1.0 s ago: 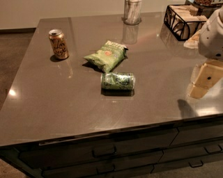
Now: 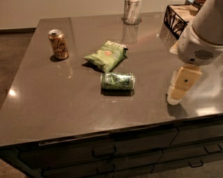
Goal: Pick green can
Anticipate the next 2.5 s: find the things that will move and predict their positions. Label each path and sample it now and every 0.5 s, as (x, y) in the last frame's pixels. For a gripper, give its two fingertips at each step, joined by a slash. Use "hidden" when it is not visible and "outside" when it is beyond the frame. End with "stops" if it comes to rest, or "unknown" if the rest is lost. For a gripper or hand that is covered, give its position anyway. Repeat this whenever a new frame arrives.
robot gripper: (172, 103)/(170, 92) (156, 104)/(155, 93) (134, 105)/(133, 94) (122, 104)/(122, 91) (116, 100)/(117, 86) (118, 94)/(118, 82)

